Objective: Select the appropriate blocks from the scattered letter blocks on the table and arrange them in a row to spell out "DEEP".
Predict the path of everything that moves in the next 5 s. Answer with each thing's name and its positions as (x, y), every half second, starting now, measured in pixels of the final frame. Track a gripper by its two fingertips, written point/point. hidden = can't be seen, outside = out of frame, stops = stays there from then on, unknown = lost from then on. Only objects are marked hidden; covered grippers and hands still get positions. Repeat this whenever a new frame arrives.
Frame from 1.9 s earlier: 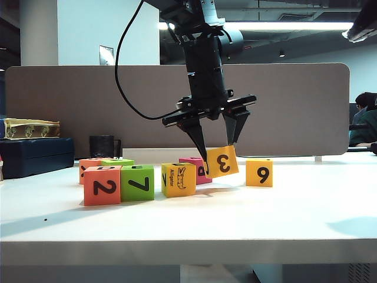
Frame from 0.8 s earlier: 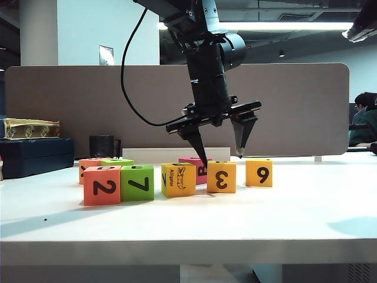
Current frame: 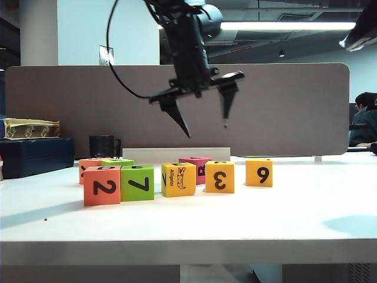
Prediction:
yellow block with number 3: (220, 177) (220, 177) (220, 177) (220, 177) (220, 177) (220, 177) (220, 177) (220, 177) (219, 177) (203, 179) (188, 181)
yellow alligator block: (178, 180) (178, 180) (178, 180) (178, 180) (178, 180) (178, 180) (178, 180) (178, 180) (178, 180) (170, 181) (156, 182)
green block with number 7: (137, 183) (137, 183) (137, 183) (137, 183) (137, 183) (137, 183) (137, 183) (137, 183) (137, 183) (136, 183) (123, 185)
red block with number 2: (103, 186) (103, 186) (103, 186) (103, 186) (103, 186) (103, 186) (103, 186) (103, 186) (103, 186) (101, 186) (86, 186)
robot's left gripper: (190, 136)/(224, 128) (166, 72)/(186, 68) (165, 47)/(166, 46) (152, 53)/(153, 53) (144, 54)/(144, 54) (139, 54)/(140, 54) (146, 23)/(146, 23) (140, 5)/(141, 5) stops
robot's right gripper: (349, 51)/(349, 51) (315, 84)/(315, 84) (291, 102)/(291, 102) (260, 117)/(260, 117) (252, 137)/(252, 137) (245, 143)/(245, 143) (248, 167)/(248, 167) (246, 181)/(246, 181) (239, 175)/(239, 175) (219, 175)/(219, 175) (206, 177)/(206, 177)

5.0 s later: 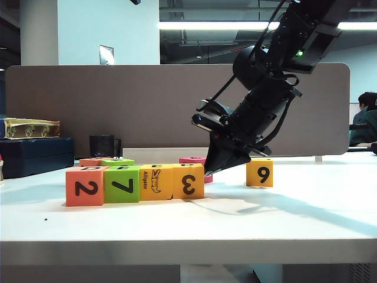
yellow block with number 3: (188, 181) (175, 183) stops
yellow alligator block: (156, 182) (142, 184) stops
green block with number 7: (123, 185) (107, 186) stops
red block with number 2: (86, 186) (71, 187) stops
robot's left gripper: (140, 5)/(140, 5) (139, 6)/(139, 5) (139, 6)/(139, 5) (133, 9)/(133, 8) (122, 16)/(122, 16) (111, 50)/(111, 50) (92, 39)/(93, 38) (82, 33)/(82, 33) stops
robot's right gripper: (206, 177)/(206, 177) (198, 185)/(198, 185) (205, 173)/(205, 173) (198, 128)/(198, 128) (187, 76)/(187, 76) (194, 26)/(194, 26) (192, 15)/(192, 15) (192, 15)/(192, 15) (192, 15)/(192, 15) (192, 15)/(192, 15) outside

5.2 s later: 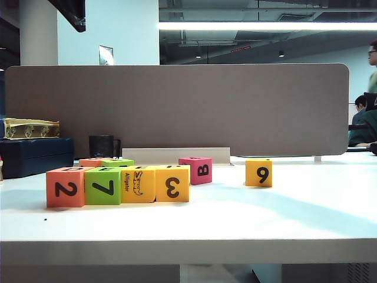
robot's left gripper: (84, 33)/(85, 33) (94, 31)/(95, 31) (94, 31)/(95, 31) (94, 31)/(95, 31) (95, 31)/(95, 31) (96, 31)/(96, 30) (99, 30)/(100, 29) stops

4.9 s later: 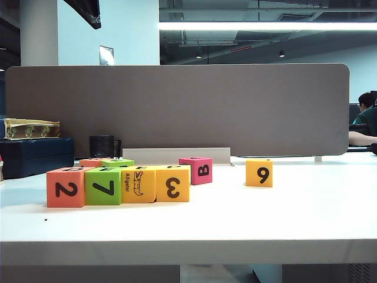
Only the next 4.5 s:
robot's left gripper: (100, 29)/(101, 29) (100, 29)/(101, 29) (102, 28)/(102, 28) (36, 8)/(36, 8) outside outside outside outside outside outside

